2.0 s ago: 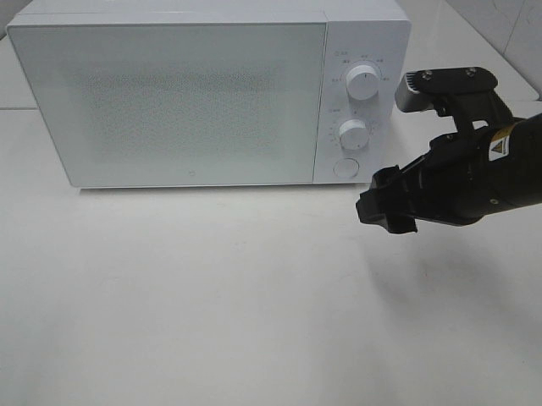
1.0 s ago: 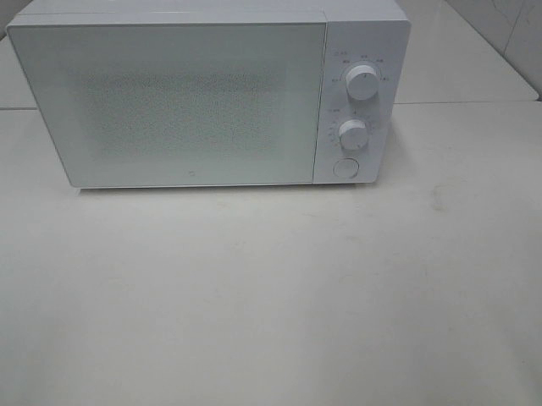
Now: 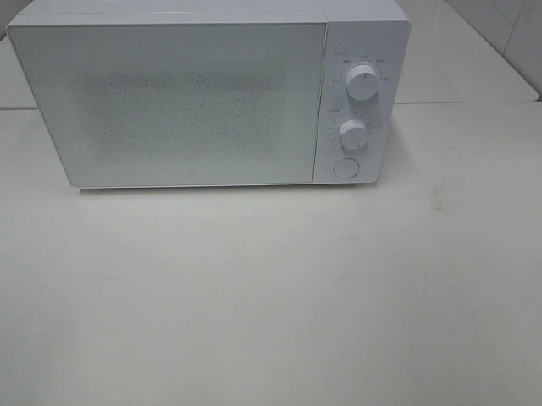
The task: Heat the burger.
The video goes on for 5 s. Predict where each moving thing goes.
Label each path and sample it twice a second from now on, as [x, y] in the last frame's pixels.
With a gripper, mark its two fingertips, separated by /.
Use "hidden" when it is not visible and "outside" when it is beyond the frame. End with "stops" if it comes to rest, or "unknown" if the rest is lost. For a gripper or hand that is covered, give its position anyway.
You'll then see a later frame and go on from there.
black robot gripper: outside outside outside outside [513, 74]/[517, 79] [479, 97]/[482, 103] [470, 125]/[474, 129] [411, 155]/[416, 157] [360, 173]/[365, 175] [352, 181]/[357, 184] [366, 180]/[369, 185]

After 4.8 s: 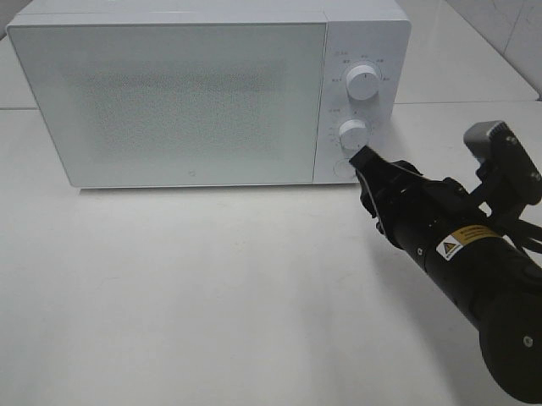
white microwave door: [175, 104] [175, 104] [175, 104] [175, 104] [175, 104] [175, 104] [175, 104] [175, 104] [174, 111] [167, 136] [134, 171]
black robot gripper: [365, 181]/[368, 185] [368, 179]/[371, 184] [361, 178]/[363, 183] [344, 177]/[346, 183] [346, 176]/[348, 182] [347, 175]/[348, 180] [346, 172]/[347, 177] [345, 169]/[346, 174] stops

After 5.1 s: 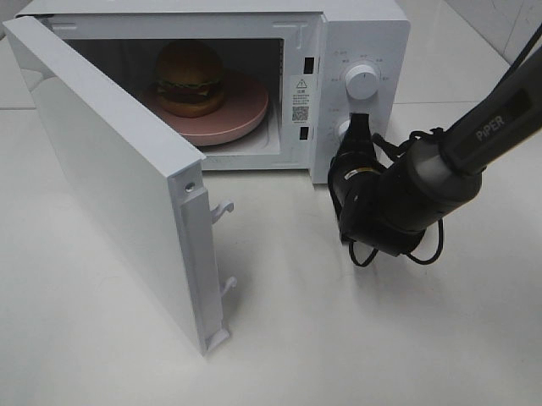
black robot gripper: [343, 166]/[345, 170] [342, 168]/[343, 172] [337, 173]/[339, 177] [350, 186]/[350, 194] [373, 192]/[368, 206] [393, 191]/[382, 210] [399, 194]/[397, 210] [386, 184]/[383, 212] [351, 165]/[345, 204] [311, 148]/[306, 185] [277, 135]/[274, 169]

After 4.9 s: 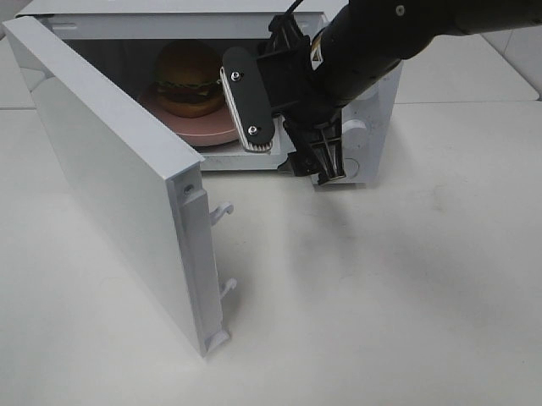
pink plate: [203, 108] [203, 108] [203, 108] [203, 108] [203, 108] [206, 108] [207, 107] [209, 109] [204, 107] [204, 112] [210, 123]
burger: [190, 79] [190, 79] [190, 79] [190, 79] [190, 79] [194, 78] [197, 76] [197, 80] [190, 77] [184, 83] [185, 94]
black robot gripper: [282, 135]/[279, 169] [256, 134]/[254, 170] [238, 134]/[236, 168] [219, 133]/[218, 167] [212, 127]/[212, 158] [210, 130]/[210, 148] [209, 132]/[210, 142] [214, 135]/[215, 145] [215, 137]/[217, 147] [220, 145]/[222, 155] [230, 158]/[233, 169]

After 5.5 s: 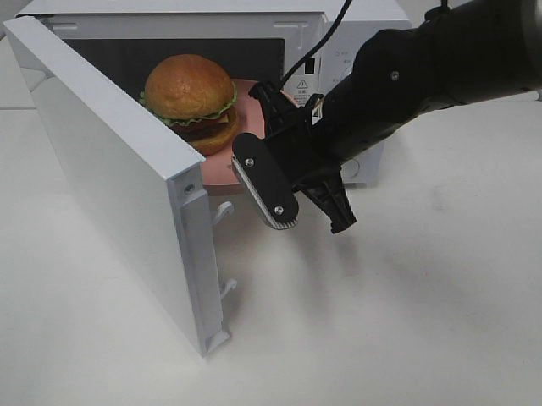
pink plate: [218, 136] [251, 146] [288, 158] [336, 179] [390, 192] [479, 192] [540, 195] hidden hidden hidden hidden
burger: [190, 105] [223, 110] [262, 116] [308, 130] [361, 134] [454, 136] [540, 143] hidden hidden hidden hidden
black robot gripper: [243, 173]/[246, 184] [280, 188]/[285, 200] [325, 209]/[331, 223] [374, 237]/[382, 253] [423, 255]/[430, 272] [495, 252]/[499, 271] [540, 252]/[540, 271] outside outside [540, 324]/[540, 342] [540, 316]/[540, 336]

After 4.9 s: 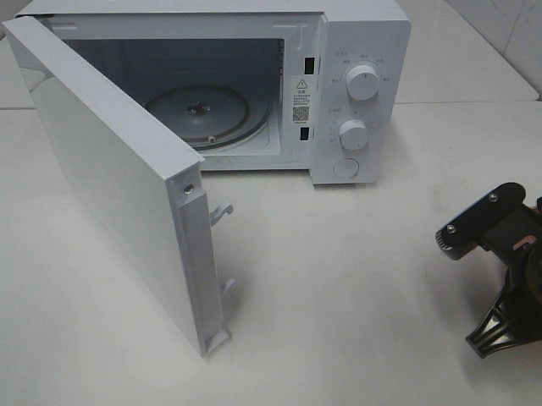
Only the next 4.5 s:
black robot gripper: [540, 317]/[540, 338] [540, 309]/[533, 329] [538, 301]/[524, 320] [530, 272]/[500, 288] [535, 242]/[512, 249] outside outside outside outside outside

